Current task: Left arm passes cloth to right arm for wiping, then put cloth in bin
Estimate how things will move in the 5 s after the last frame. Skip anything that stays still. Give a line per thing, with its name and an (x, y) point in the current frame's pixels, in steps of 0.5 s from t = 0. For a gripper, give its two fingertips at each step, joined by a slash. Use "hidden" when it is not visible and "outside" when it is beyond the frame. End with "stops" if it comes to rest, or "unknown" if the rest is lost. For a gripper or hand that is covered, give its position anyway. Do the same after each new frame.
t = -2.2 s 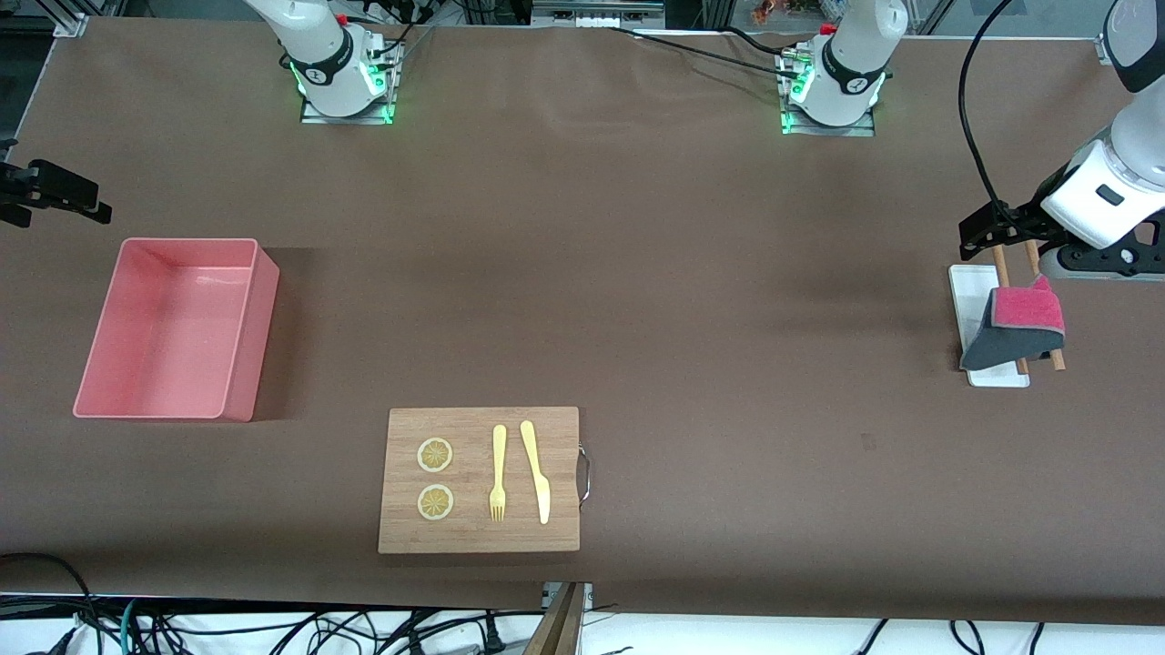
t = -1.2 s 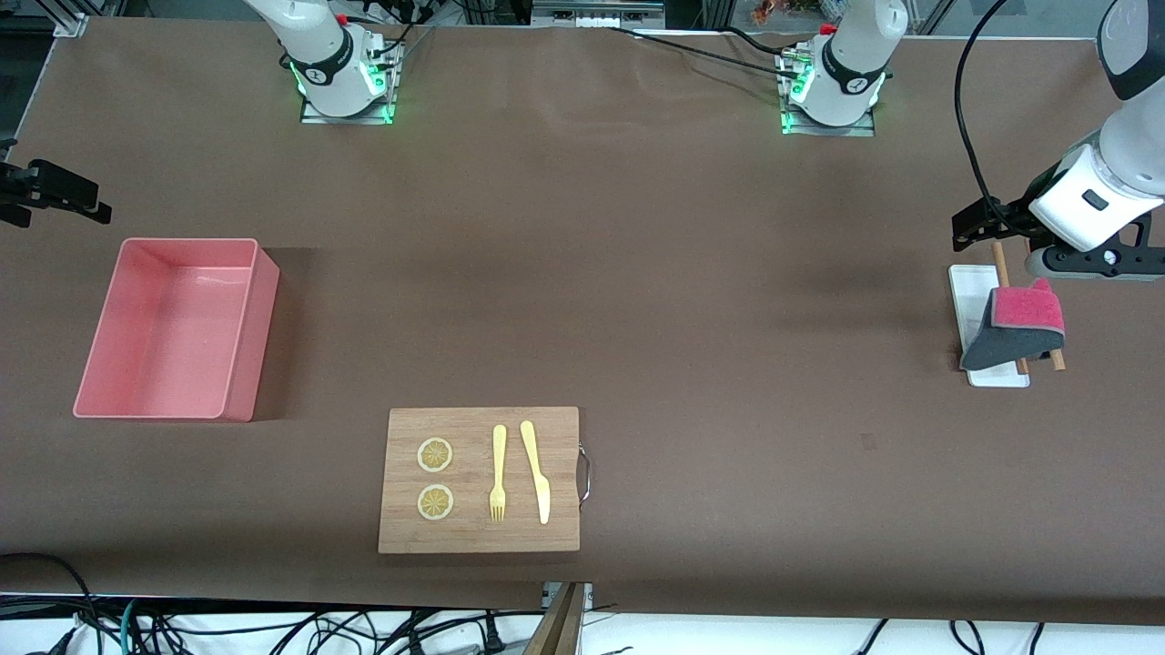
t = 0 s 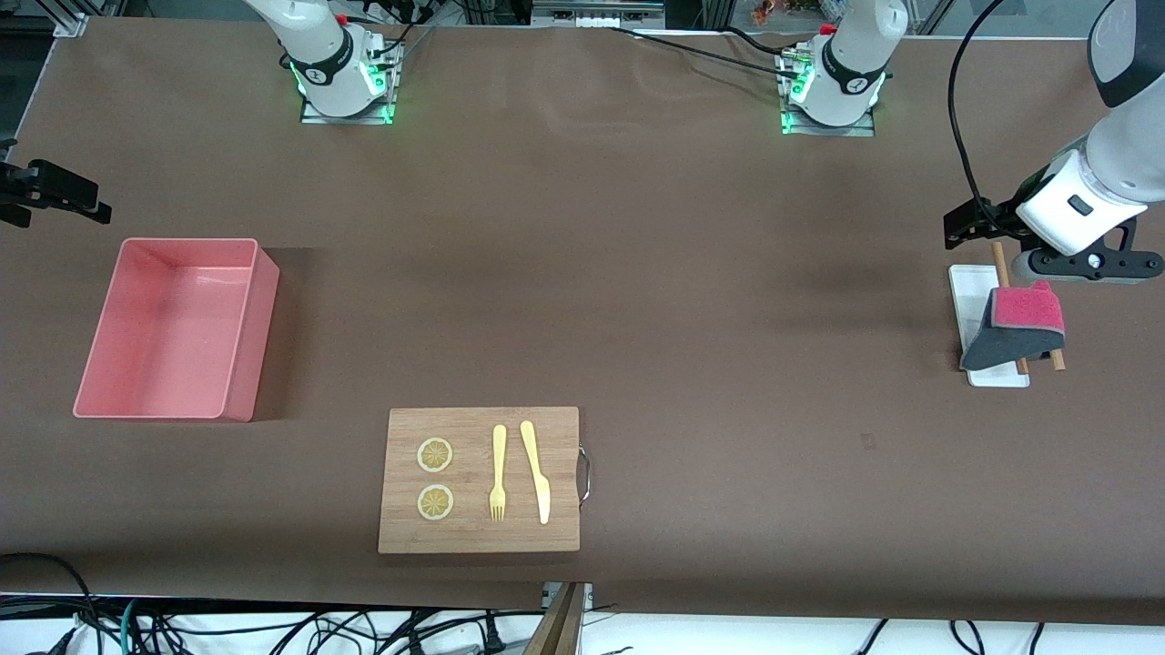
pink and grey cloth: (1016, 326) (1016, 326) (1016, 326) (1016, 326) (1016, 326) (1016, 326) (1019, 327) (1019, 329) (964, 298) (873, 285) (730, 291)
robot's left gripper: (946, 245)/(1014, 248) (949, 241)/(1019, 244) (956, 276)/(1024, 282) (952, 303)/(1008, 306) (967, 307)/(1019, 308) (982, 311)/(1020, 312) (1009, 314)/(1021, 315) (1012, 316)/(1013, 316) (983, 295)/(985, 295) (885, 257)/(886, 257) (758, 232)/(759, 232)
robot's right gripper: (32, 220)/(105, 217) (31, 220)/(105, 217) (31, 220)/(105, 217) (30, 220)/(104, 217) (30, 220)/(105, 217) (31, 220)/(105, 217) (30, 220)/(104, 217) (29, 221)/(103, 218) (35, 230)/(108, 227) (87, 254)/(153, 250) (195, 273)/(244, 283)

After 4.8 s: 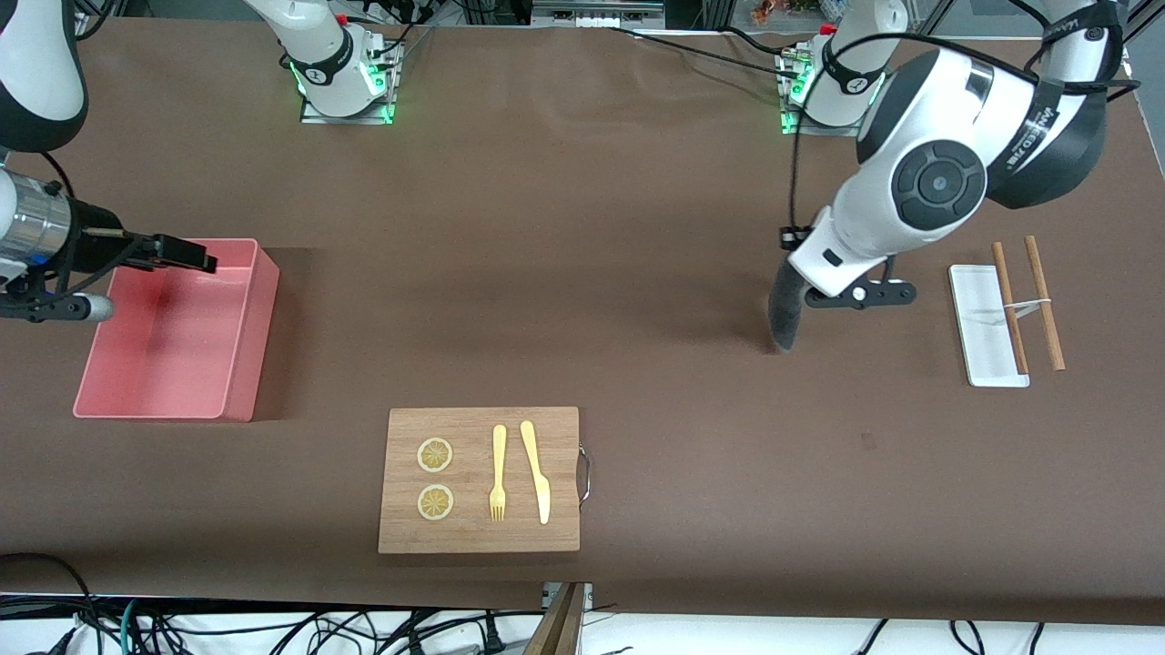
pink and grey cloth: (788, 306) (626, 264) (574, 287) (490, 294) (496, 299) (491, 300) (494, 298) (491, 296) (489, 296) (487, 301) (494, 332)
robot's left gripper: (811, 246)/(812, 246) (669, 228)/(671, 227) (568, 243)/(570, 242) (488, 249)/(488, 248) (487, 255)/(487, 254) (487, 255)/(488, 254) (487, 255)/(487, 254) (487, 255)/(488, 254) (487, 256)/(488, 254) (493, 263)/(494, 262) (515, 301)/(527, 260)
robot's right gripper: (156, 265)/(212, 267) (268, 283)/(311, 305) (345, 294)/(383, 325) (411, 302)/(442, 340) (443, 304)/(472, 343) (449, 298)/(477, 337) (456, 283)/(483, 324) (462, 271)/(484, 307) (477, 287)/(479, 290) stops

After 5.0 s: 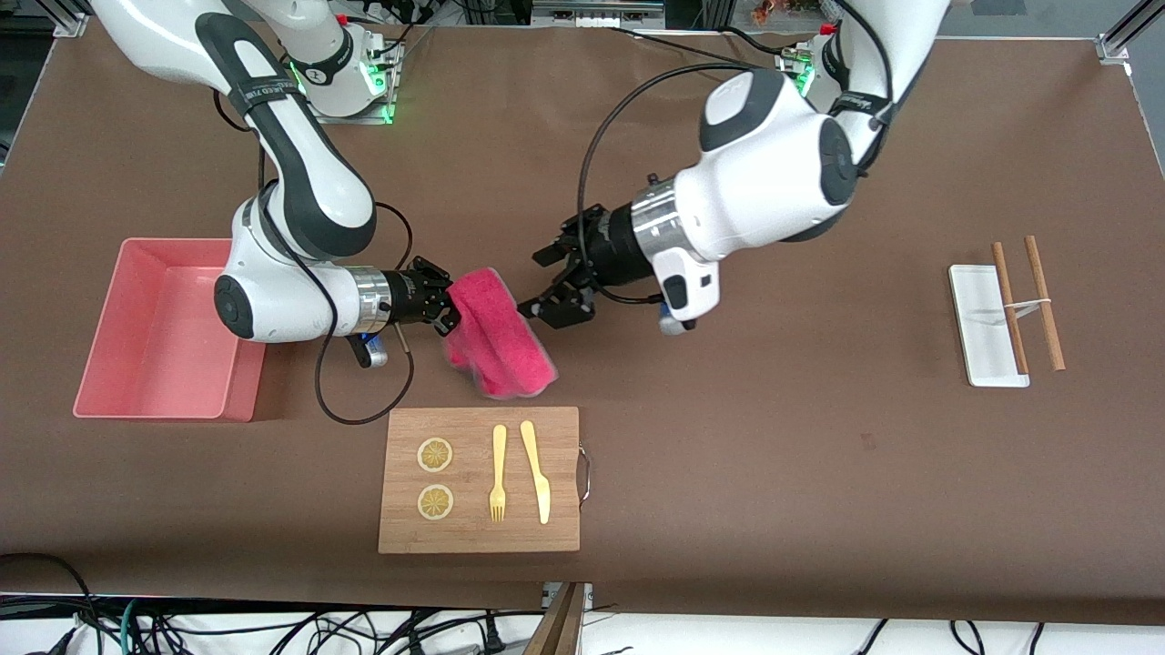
pink and grey cloth: (495, 335) (504, 308) (520, 290) (469, 305) (394, 321) (346, 324) (390, 323) (448, 321) (477, 320) (420, 326) (344, 324)
robot's left gripper: (520, 304)/(533, 260) (579, 300)/(606, 248) (656, 280)/(707, 250) (754, 270)/(818, 257) (820, 243)/(890, 245) (879, 240)/(950, 254) (938, 258)/(1009, 273) (939, 256)/(1011, 270) stops
robot's right gripper: (472, 293)/(473, 294) (485, 278)/(485, 279) (505, 261)/(506, 262) (421, 298)/(422, 298) (328, 309)/(329, 310) (297, 320)/(298, 320) (388, 320)/(389, 320) (487, 318)/(488, 318) (479, 323)/(480, 324) (377, 333)/(378, 333) (313, 335)/(314, 335)

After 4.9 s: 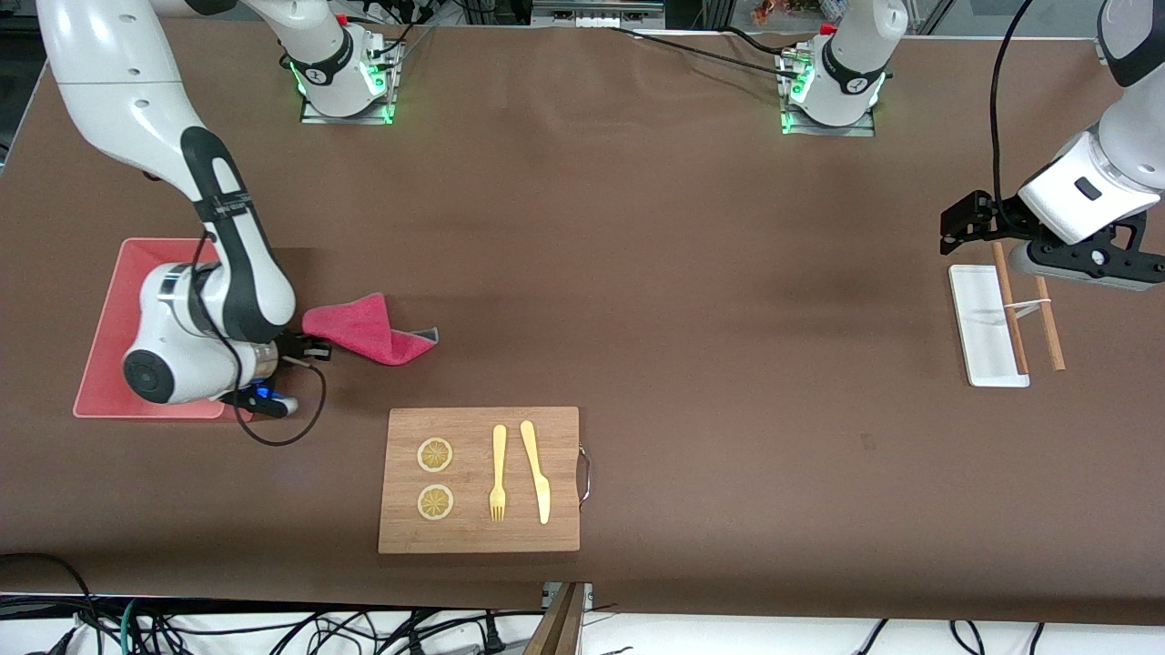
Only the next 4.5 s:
pink and grey cloth: (368, 329) (258, 306) (149, 283) (124, 283) (167, 301) (207, 318) (213, 326) stops
robot's right gripper: (324, 337)/(325, 337) (222, 302)/(223, 303) (87, 267)/(88, 267) (110, 272)/(111, 272) (161, 303)/(162, 303) (145, 328)/(172, 327) (60, 292)/(124, 283) (74, 253)/(147, 243) (43, 225)/(122, 216) (49, 204)/(125, 205)

